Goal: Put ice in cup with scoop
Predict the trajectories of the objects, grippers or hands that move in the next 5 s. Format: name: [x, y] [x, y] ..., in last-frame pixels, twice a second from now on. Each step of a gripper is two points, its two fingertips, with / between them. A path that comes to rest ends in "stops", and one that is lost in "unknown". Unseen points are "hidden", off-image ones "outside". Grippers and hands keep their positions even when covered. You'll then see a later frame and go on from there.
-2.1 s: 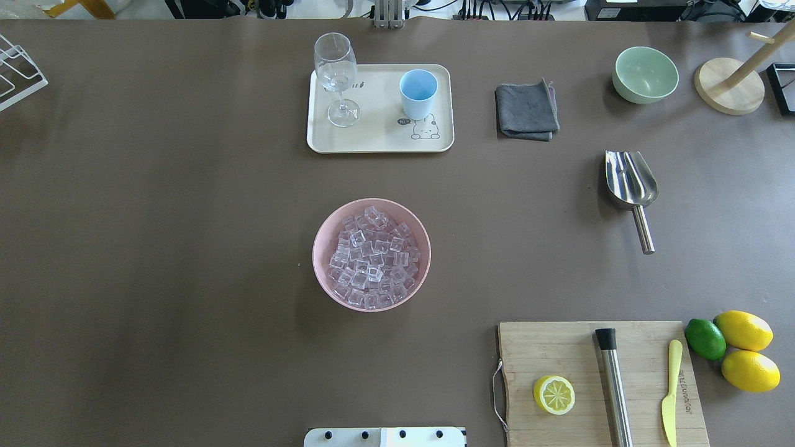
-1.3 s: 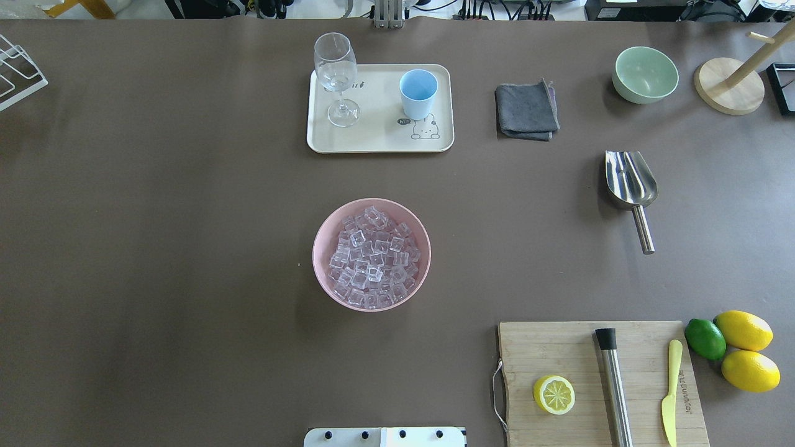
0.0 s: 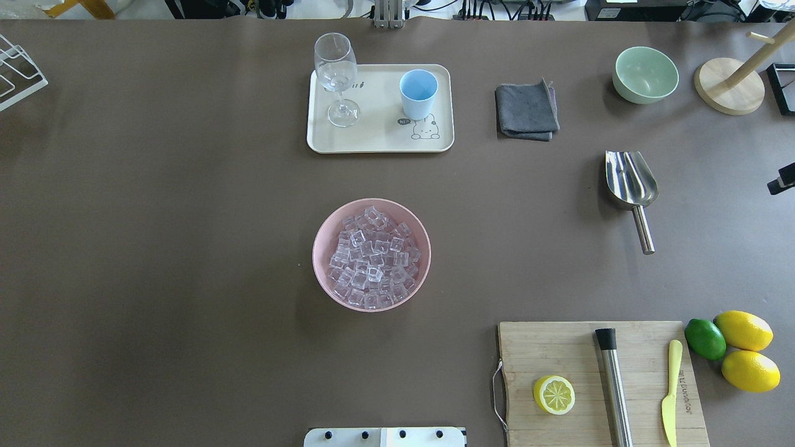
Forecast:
metal scoop: [632, 191] [632, 191] [632, 191] [632, 191] [632, 191] [632, 191] [641, 180] [665, 152] [652, 139] [630, 151] [590, 172]
robot's left gripper: outside outside [43, 176]/[72, 194] [95, 192]/[116, 214] [113, 195]/[129, 220] [158, 214]/[165, 246] [215, 220]/[218, 259] [267, 246]/[269, 291] [291, 249]/[288, 295] [307, 239]/[305, 283] [317, 239]/[316, 283]
robot's right gripper: [772, 191]/outside [706, 197]/[750, 198] [650, 209]/[694, 207] [629, 231]/[672, 229] [620, 232]/[662, 231] [620, 232]/[647, 231] [636, 230]/[646, 230] [674, 201]/[685, 199] [676, 186]/[685, 180] [675, 190]/[681, 179] [651, 191]/[652, 179]

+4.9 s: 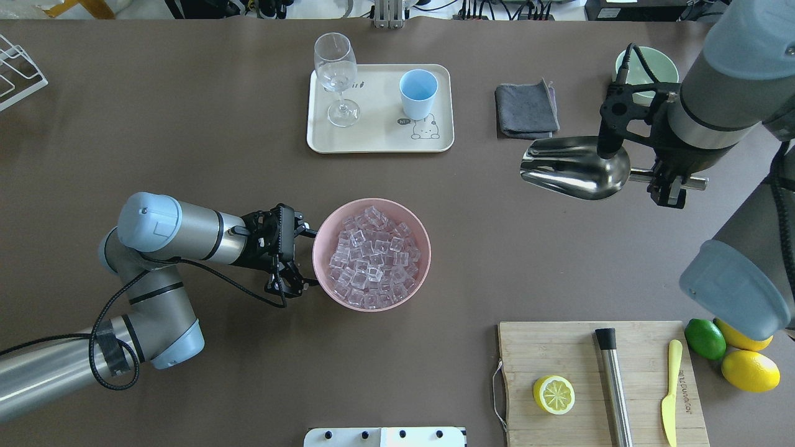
metal scoop: [594, 171] [544, 182] [487, 223] [465, 241] [460, 235] [454, 232] [449, 230] [444, 228] [440, 225] [441, 223] [446, 222]
robot's right gripper: [653, 191]/[655, 178] [604, 184]/[603, 171] [550, 217]/[547, 204] [543, 233]/[540, 220] [521, 223]/[519, 211] [511, 221]/[509, 209] [511, 222]/[509, 210] [499, 221]/[497, 209] [486, 216]/[485, 205] [486, 214]/[485, 203] [494, 215]/[493, 203]

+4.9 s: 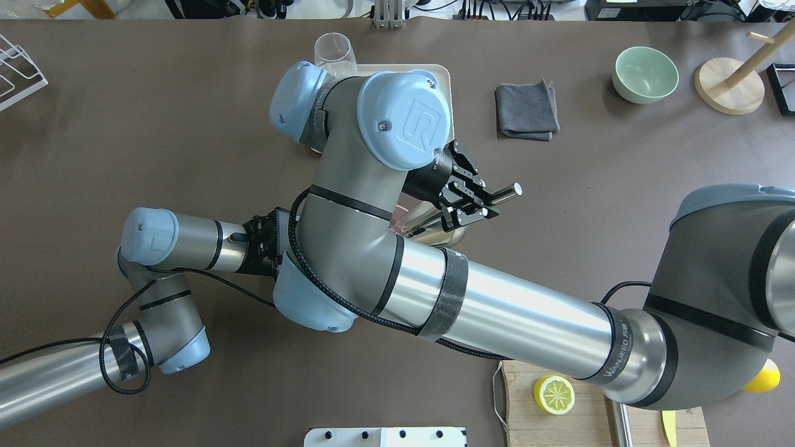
metal scoop: [446, 222] [450, 222] [447, 228] [440, 240] [430, 242] [418, 242] [410, 243] [411, 247] [414, 250] stops
clear ice cube: hidden hidden hidden hidden [377, 254] [376, 252] hidden hidden [360, 247] stops
robot's right gripper: [493, 215]/[492, 203] [499, 217]/[498, 205] [495, 219]/[494, 208] [482, 232]/[481, 221] [471, 235]/[470, 223] [459, 235]/[459, 224] [453, 237]/[453, 226] [462, 245]/[461, 234] [462, 248]/[463, 236] [459, 254]/[460, 242] [460, 255]/[461, 243]

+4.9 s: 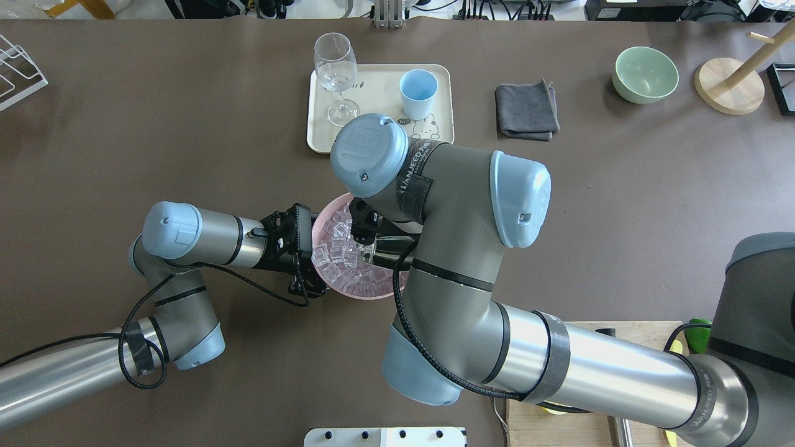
metal scoop: [414, 253] [407, 250] [399, 245] [392, 240] [387, 235] [386, 231] [390, 228] [388, 203] [368, 172] [353, 144] [349, 132]
robot's left gripper: [335, 240]/[337, 283] [335, 240]/[337, 283] [335, 240]/[337, 283] [334, 240]/[336, 283] [322, 243]/[323, 287] [321, 244]/[322, 287] [321, 244]/[323, 287] [317, 241]/[318, 284] [280, 226]/[285, 267] [263, 218]/[269, 258] [256, 214]/[262, 254]
robot's right gripper: [460, 255]/[461, 243] [452, 252]/[453, 240] [445, 252]/[446, 240] [437, 250]/[440, 239] [437, 251]/[440, 240] [432, 251]/[435, 240] [438, 253]/[441, 242] [442, 237]/[447, 226] [415, 218]/[421, 207] [397, 199]/[404, 188] [392, 187]/[399, 176]

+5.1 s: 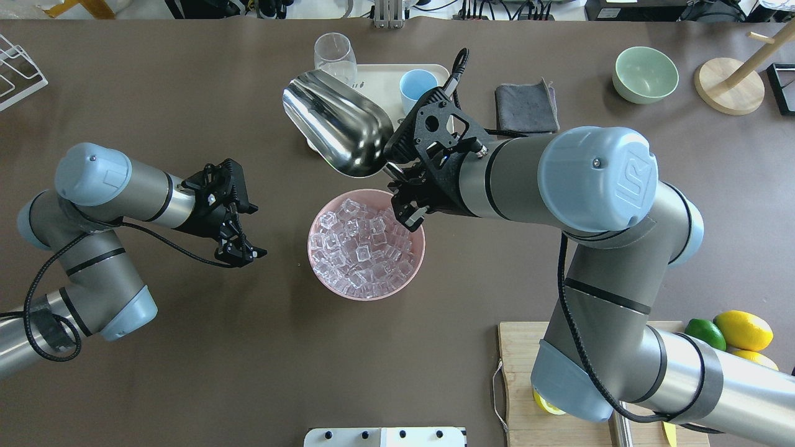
metal scoop: [349, 130] [385, 177] [445, 210] [467, 234] [460, 238] [450, 239] [438, 242] [426, 243] [417, 241] [412, 238] [409, 236]
robot's left gripper: [255, 214]/[262, 254] [256, 214]/[262, 254] [256, 215]/[263, 255] [260, 215]/[266, 255] [289, 215]/[294, 256] [306, 222]/[309, 264] [317, 239]/[319, 281] [319, 242]/[321, 285] [318, 241]/[319, 285] [316, 237]/[315, 282] [304, 238]/[302, 284]
robot's right gripper: [392, 188]/[400, 177] [426, 224]/[433, 214] [489, 249]/[496, 239] [523, 260]/[529, 249] [506, 244]/[511, 233] [503, 242]/[507, 230] [480, 253]/[484, 242] [467, 258]/[470, 246] [462, 255]/[464, 244] [453, 253]/[456, 243] [454, 254]/[456, 243]

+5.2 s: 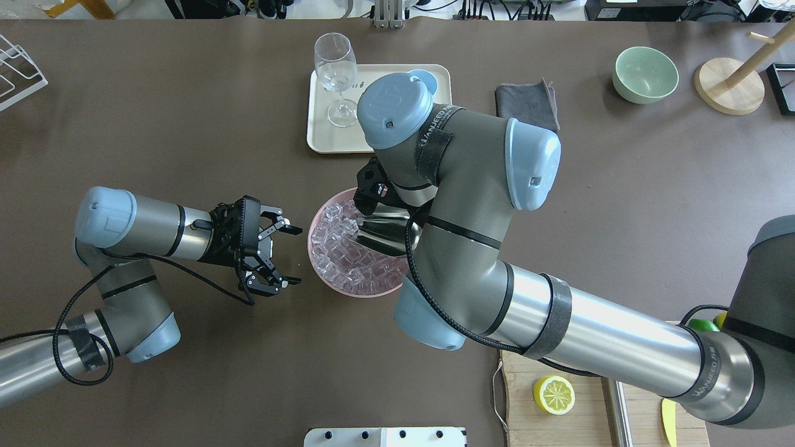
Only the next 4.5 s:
metal scoop: [407, 235] [407, 232] [394, 227] [382, 222] [374, 215] [367, 208] [377, 205] [403, 178] [427, 134] [464, 107]
pink bowl of ice cubes: [365, 242] [366, 240] [364, 236] [362, 231] stops
clear ice cube: [352, 227] [354, 221] [344, 215] [334, 206] [326, 197] [319, 189] [329, 185] [359, 158] [424, 144] [468, 124]
robot's left gripper: [299, 235]/[297, 281] [295, 228]/[294, 273] [297, 229]/[296, 273] [298, 231]/[297, 275] [298, 233]/[297, 277] [298, 234]/[296, 278] [297, 234]/[295, 278] [284, 222]/[283, 265] [227, 198]/[229, 241] [155, 182]/[165, 223]
robot's right gripper: [450, 252]/[453, 242] [449, 250]/[453, 240] [437, 246]/[441, 236] [425, 242]/[429, 232] [417, 237]/[421, 227] [410, 234]/[414, 224] [417, 237]/[422, 226] [448, 219]/[454, 209] [466, 182]/[473, 172] [494, 155]/[502, 148]

